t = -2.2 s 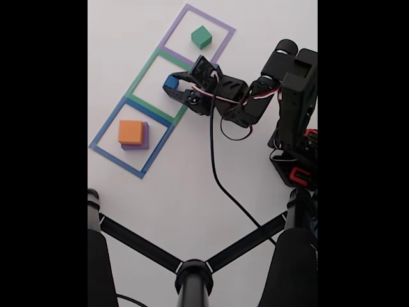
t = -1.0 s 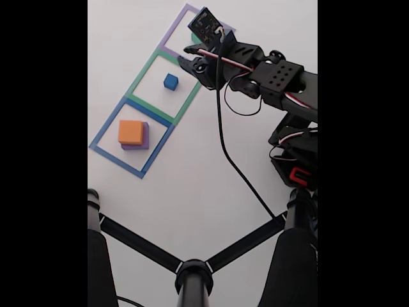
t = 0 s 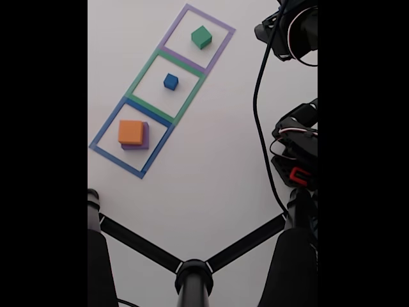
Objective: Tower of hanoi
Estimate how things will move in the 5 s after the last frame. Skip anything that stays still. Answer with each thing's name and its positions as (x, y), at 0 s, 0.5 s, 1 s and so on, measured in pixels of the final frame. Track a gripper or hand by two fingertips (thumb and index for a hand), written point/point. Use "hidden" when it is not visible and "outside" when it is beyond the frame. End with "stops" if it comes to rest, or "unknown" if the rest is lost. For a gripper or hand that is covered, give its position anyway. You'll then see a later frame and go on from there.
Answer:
green cube: (201, 37) (201, 37) (201, 37) (201, 37) (201, 37) (201, 37) (202, 36) (203, 35) (200, 24) (203, 36) (202, 65)
black robot gripper: (263, 23)/(256, 29) (235, 32)/(216, 43) (226, 26)/(198, 44) (219, 27)/(192, 45) (215, 29)/(189, 48) (212, 30)/(187, 47) (212, 31)/(190, 44) (212, 32)/(194, 42) (210, 19)/(192, 32) (213, 31)/(196, 47) (212, 52)/(196, 79)

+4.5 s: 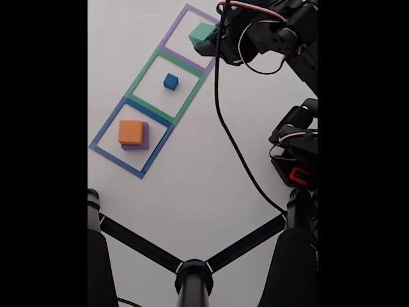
green cube: (203, 36) (202, 65) (191, 88) (158, 108) (140, 118) (128, 125) stops
black robot gripper: (213, 31)/(196, 47) (212, 52)/(196, 79) (198, 73)/(187, 103) (163, 97)/(155, 122) (144, 108)/(138, 130) (130, 115)/(125, 137) (128, 117)/(123, 139) (128, 117)/(124, 139) (127, 115)/(123, 141) (121, 103)/(115, 134) (158, 76)/(154, 95)

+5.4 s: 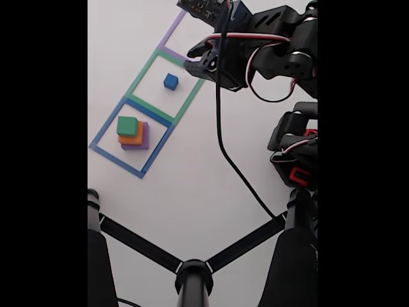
small blue cube: (171, 82) (171, 82) (171, 82) (171, 82) (171, 82) (171, 82) (171, 81) (172, 80) (170, 73) (171, 63) (191, 79)
black robot gripper: (188, 54)/(185, 64) (208, 48)/(203, 57) (205, 54)/(187, 77) (197, 60)/(180, 83) (189, 66)/(172, 89) (181, 72)/(165, 95) (177, 72)/(165, 90) (173, 72)/(165, 85) (172, 66)/(163, 79) (175, 55)/(164, 72) (191, 69)/(182, 91)

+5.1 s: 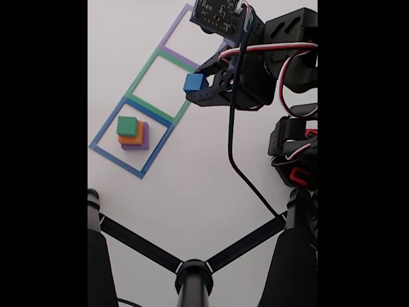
small blue cube: (196, 84) (162, 101) (135, 113) (124, 117) (125, 119) stops
black robot gripper: (195, 73)/(187, 97) (160, 91)/(154, 111) (134, 104)/(129, 122) (122, 108)/(118, 127) (123, 110)/(118, 128) (121, 111)/(116, 134) (116, 106)/(111, 132) (130, 87)/(128, 100) (158, 76)/(157, 87) (172, 65)/(168, 74) (186, 76)/(182, 81)

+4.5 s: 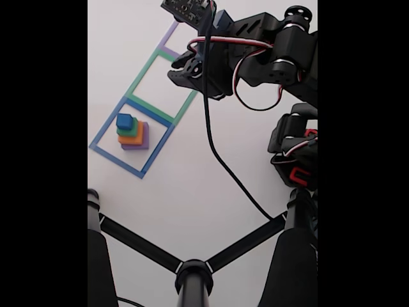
black robot gripper: (172, 65)/(168, 74) (186, 76)/(182, 81) (196, 82)/(193, 85) (206, 86)/(203, 89) (215, 90)/(212, 93) (217, 93)/(214, 97) (219, 96)/(217, 100) stops

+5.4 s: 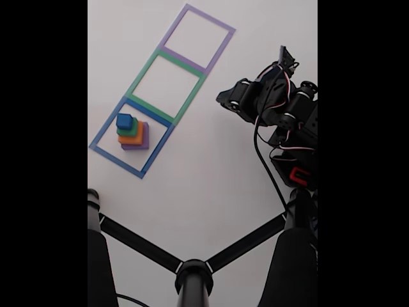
small blue cube: (125, 122) (125, 122) (125, 122) (127, 115) (176, 17) (184, 17) (191, 18) (197, 18) stops
green cube: (127, 126) (127, 126) (127, 126) (129, 121) (176, 26) (184, 26) (191, 27) (196, 27) stops
orange block: (131, 132) (131, 132) (131, 132) (132, 127) (178, 36) (185, 36) (191, 36) (196, 36) stops
large purple block: (135, 136) (135, 136) (135, 136) (137, 131) (180, 44) (186, 44) (192, 43) (196, 43) stops
human hand: outside (185, 57)/(129, 48) (160, 125)/(97, 118) (153, 123)/(103, 121) (197, 39)/(155, 28) (203, 38)/(167, 26) (208, 36)/(178, 25) (211, 34)/(186, 22) (211, 29)/(188, 19) (210, 25)/(190, 15) (213, 38)/(186, 24)

